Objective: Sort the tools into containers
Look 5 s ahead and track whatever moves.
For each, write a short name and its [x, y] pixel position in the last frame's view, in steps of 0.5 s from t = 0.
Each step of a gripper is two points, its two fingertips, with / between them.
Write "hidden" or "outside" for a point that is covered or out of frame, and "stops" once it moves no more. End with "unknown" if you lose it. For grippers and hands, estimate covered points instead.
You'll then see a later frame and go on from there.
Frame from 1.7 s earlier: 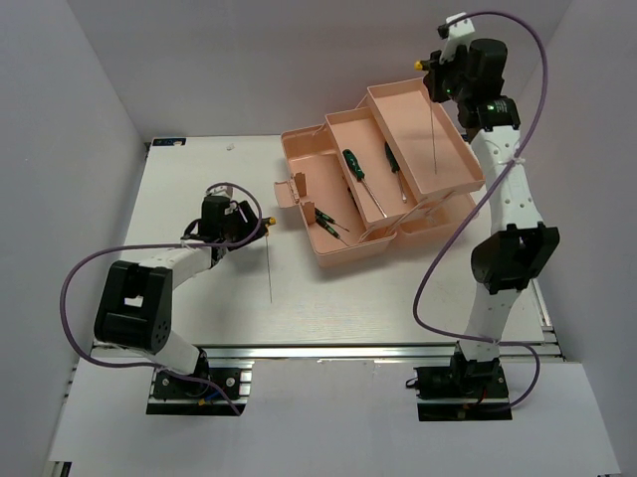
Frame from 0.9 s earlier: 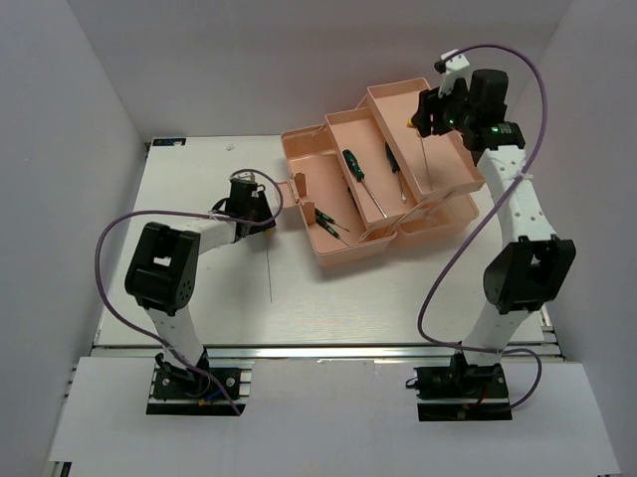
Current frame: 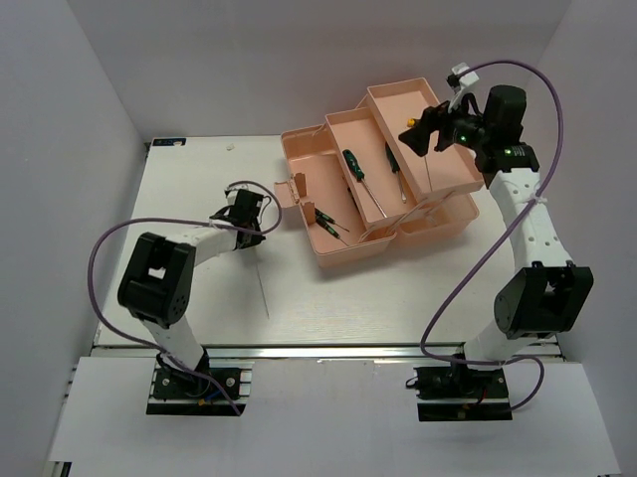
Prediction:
yellow and black T-handle hex key: [257, 266] [261, 242] [267, 223] [283, 200] [346, 135] [404, 80] [412, 125] stops
robot's left gripper: [251, 239]/[252, 239] [254, 216]/[255, 216] [266, 202]/[266, 201] [268, 198]/[269, 197] [253, 178]/[270, 168] [248, 194]/[266, 184] [250, 203]/[268, 193] [253, 211]/[270, 202] stops
robot's right gripper: [399, 135]/[420, 121] [319, 203]/[325, 193] [278, 240]/[289, 237] [264, 241]/[266, 240] [303, 187]/[303, 187] [403, 98]/[403, 98] [407, 136]/[429, 124] [526, 146]/[537, 147] [477, 194]/[491, 197] [460, 195]/[467, 196] [462, 204]/[462, 204]

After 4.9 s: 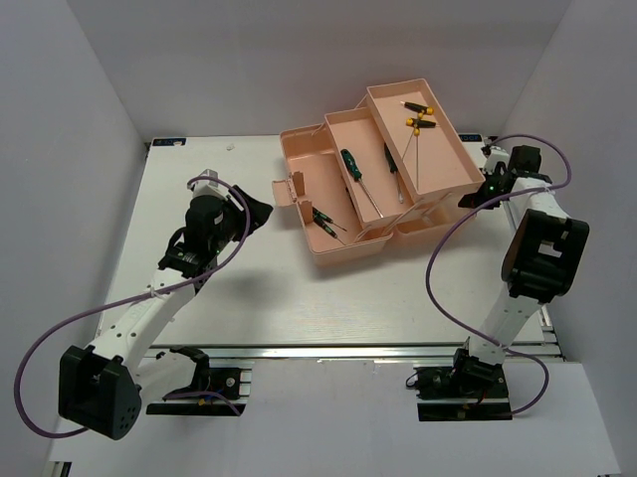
pink cantilever toolbox: [379, 175] [379, 170] [366, 159] [330, 176] [328, 179] [327, 179] [330, 179] [331, 179] [331, 179] [321, 183] [318, 185]
yellow and black T-handle hex key: [420, 144] [401, 142] [371, 142] [333, 163] [329, 168] [328, 168] [330, 168] [330, 170] [325, 173] [313, 182] [309, 186]
yellow and black T-handle hex key: [416, 124] [396, 121] [365, 120] [337, 139] [334, 148] [333, 148] [333, 150] [333, 152] [327, 156] [313, 163] [307, 167]
robot's left gripper: [254, 217]/[270, 206] [269, 191]/[284, 183] [307, 121]/[319, 111] [337, 123]/[348, 108] [328, 133]/[334, 125] [325, 114]/[333, 100] [343, 108]/[351, 96] [347, 107]/[347, 107] [337, 110]/[337, 109] [309, 122]/[309, 121] [303, 127]/[303, 126]
robot's right gripper: [461, 204]/[461, 204] [478, 171]/[478, 171] [449, 136]/[449, 136] [403, 146]/[404, 146] [400, 146]/[401, 146] [401, 146]/[401, 145] [400, 150]/[400, 149] [385, 152]/[405, 130] [354, 224]/[353, 213] [347, 282]/[339, 270] [338, 299]/[329, 287]

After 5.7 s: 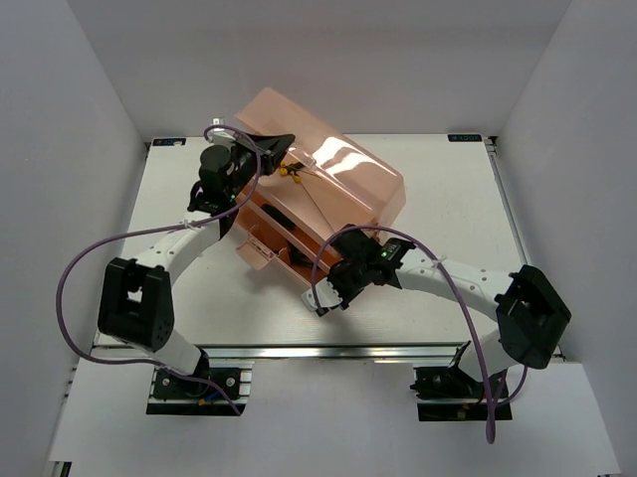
pink cantilever toolbox: [315, 188] [299, 193] [280, 198] [277, 199] [287, 186] [288, 188] [285, 198] [285, 198] [286, 198] [304, 197] [359, 197]
yellow and black T-handle hex key: [306, 190] [292, 196] [280, 201] hidden hidden hidden hidden hidden hidden hidden hidden
robot's left gripper: [294, 138]/[294, 137] [272, 158]/[272, 157] [251, 170]/[251, 169] [250, 198]/[251, 190] [251, 217]/[254, 204] [242, 237]/[246, 223] [242, 245]/[242, 244] [237, 259]/[242, 247] [234, 257]/[242, 240] [237, 253]/[246, 237] [257, 251]/[258, 249]
robot's right gripper: [330, 291]/[328, 289] [325, 288]/[323, 284] [323, 284]/[320, 278] [319, 278]/[316, 272] [320, 274]/[316, 261] [330, 282]/[324, 264] [317, 278]/[312, 255] [281, 154]/[302, 137] [290, 162]/[310, 151] [313, 164]/[329, 155] [378, 167]/[398, 164]

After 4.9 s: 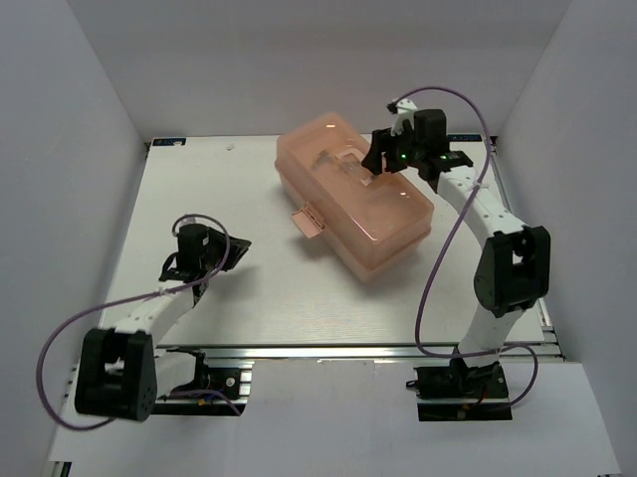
pink cantilever toolbox: [353, 196] [377, 203] stops
robot's left gripper: [247, 247]/[249, 242] [300, 231]/[302, 229] [322, 229]/[323, 227] [328, 221]/[330, 219] [331, 226]/[332, 225] [331, 229]/[335, 224] [333, 230]/[335, 226] [333, 229]/[334, 225] [332, 228]/[333, 226] [329, 224]/[331, 222] [328, 223]/[329, 222]
robot's right gripper: [365, 164]/[383, 159] [393, 172]/[412, 172] stops

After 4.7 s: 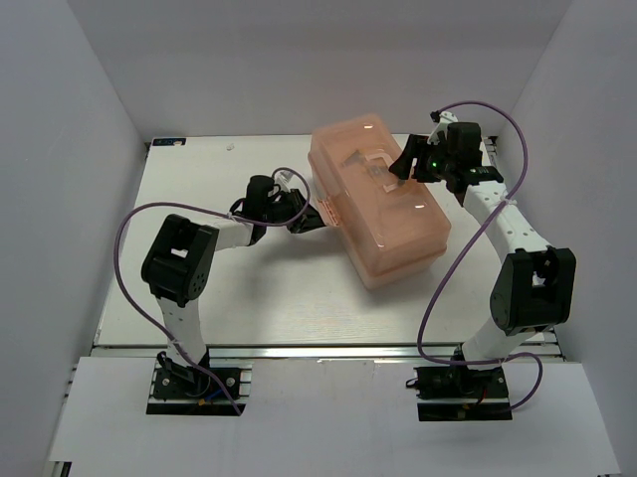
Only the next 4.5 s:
pink cantilever toolbox: [378, 201] [378, 201] [378, 201] [378, 201] [379, 200] [380, 198] [383, 195] [385, 195] [390, 198] [393, 199]
robot's left gripper: [328, 223]/[329, 221] [327, 222]/[329, 221] [329, 216]/[331, 215] [328, 218]/[328, 218] [330, 219]/[330, 219] [333, 214]/[333, 214] [339, 211]/[339, 211] [327, 221]/[335, 215] [295, 192]/[313, 181] [272, 192]/[294, 194]
robot's right gripper: [393, 171]/[412, 172] [393, 171]/[412, 172] [393, 171]/[412, 172] [393, 171]/[412, 172] [392, 171]/[411, 172] [393, 169]/[412, 171] [395, 168]/[414, 170] [397, 167]/[424, 168] [415, 162]/[444, 153] [417, 170]/[447, 162]

